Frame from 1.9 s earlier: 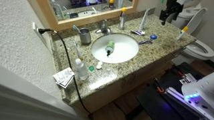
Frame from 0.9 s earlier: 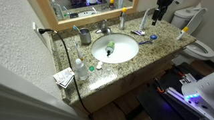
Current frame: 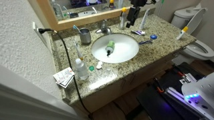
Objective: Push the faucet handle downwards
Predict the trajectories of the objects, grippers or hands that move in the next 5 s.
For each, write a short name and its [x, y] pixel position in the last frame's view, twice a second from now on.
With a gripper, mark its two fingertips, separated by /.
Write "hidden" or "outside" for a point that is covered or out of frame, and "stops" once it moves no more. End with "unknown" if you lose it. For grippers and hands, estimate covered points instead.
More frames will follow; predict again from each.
gripper: [132, 25]/[128, 28] [126, 24]/[120, 26] [115, 20]/[107, 21] [114, 21]/[106, 22] [111, 20]/[102, 20] [108, 21]/[103, 22] [108, 23]/[106, 24] [115, 31]/[112, 31] [112, 14]/[104, 14] [113, 15]/[103, 15] [110, 20]/[101, 20]

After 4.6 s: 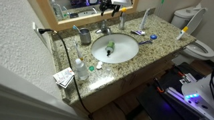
gripper: [112, 16]/[102, 15] [110, 20]/[101, 20] [108, 19]/[103, 19] [113, 20]/[104, 21] [108, 23]/[104, 23] [108, 23]/[105, 23] [117, 32]/[114, 32] [116, 26]/[109, 27] [116, 18]/[107, 18] [112, 22]/[104, 23] [112, 24]/[107, 24]

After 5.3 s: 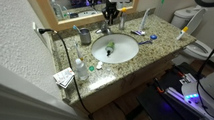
gripper: [112, 24]/[109, 25] [111, 22]/[105, 23] [112, 21]/[103, 21] [112, 20]/[103, 21] [113, 19]/[104, 20] [113, 19]/[103, 20] [113, 19]/[103, 20] [113, 19]/[103, 20] [113, 22]/[103, 23] [111, 23]/[105, 24] [109, 25]/[106, 25]

